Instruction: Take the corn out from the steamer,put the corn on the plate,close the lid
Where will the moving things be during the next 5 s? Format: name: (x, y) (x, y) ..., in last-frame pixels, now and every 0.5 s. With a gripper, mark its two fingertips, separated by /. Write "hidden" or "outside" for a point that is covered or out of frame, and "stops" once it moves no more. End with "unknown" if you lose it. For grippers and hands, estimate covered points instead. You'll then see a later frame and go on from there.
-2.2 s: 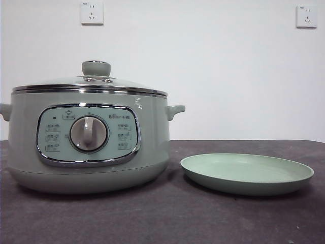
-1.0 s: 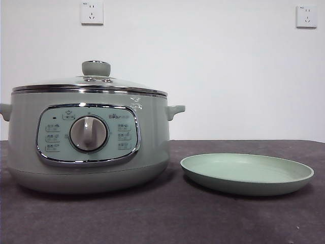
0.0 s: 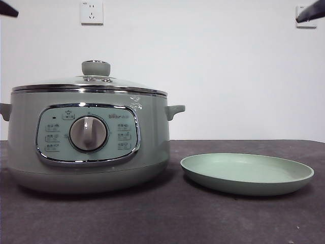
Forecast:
glass lid with knob: (90, 82) (90, 82) (90, 82) (90, 82) (90, 82) (55, 3) hidden hidden hidden hidden hidden
left gripper: (18, 14)/(37, 0) (43, 26)/(69, 2) (71, 54)/(101, 38) (81, 66)/(109, 57) (86, 73)/(110, 70) outside outside outside outside outside outside
right gripper: (277, 0)/(297, 21) (278, 0)/(299, 28) (278, 0)/(299, 28) (279, 0)/(300, 29) (280, 0)/(301, 30) (210, 0)/(239, 40) (133, 29)/(169, 58) (93, 80)/(132, 95) (81, 126)/(114, 128) (90, 124)/(107, 119) (112, 67)/(130, 59)

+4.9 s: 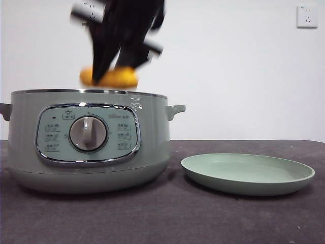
glass lid with knob: hidden hidden (31, 0) (33, 0) (36, 1) (42, 6) (52, 16) (71, 44) (89, 77) (90, 82) (90, 82)
yellow corn cob: (109, 77) (184, 41) (267, 60) (279, 112) (254, 149) (249, 158) (249, 165) stops
left gripper: outside outside outside outside outside outside (46, 4)/(71, 1) (65, 29)/(90, 26) (85, 67)/(110, 64) (88, 73)/(112, 71) (73, 60)/(111, 50)
right gripper: (95, 84)/(115, 77) (170, 46)/(187, 38) (251, 70)/(266, 59) (263, 122)/(278, 110) (238, 156)/(255, 147) (232, 155)/(253, 148) (228, 132)/(258, 131) (238, 79)/(270, 84) (253, 50)/(286, 56) (254, 49)/(288, 55) (255, 43)/(288, 50)

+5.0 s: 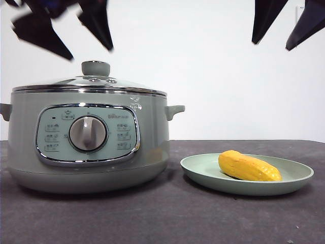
left gripper: (72, 59)/(111, 49) (41, 13)/(56, 6) (22, 26)/(26, 23) (13, 45)/(17, 41) outside outside outside outside outside outside outside
right gripper: (255, 43)/(288, 50) (264, 0)/(295, 1) outside (317, 3)/(319, 6) (317, 5)/(319, 7) (317, 5)/(319, 7) (317, 5)/(319, 7) (317, 5)/(319, 7) (317, 5)/(319, 7) outside outside

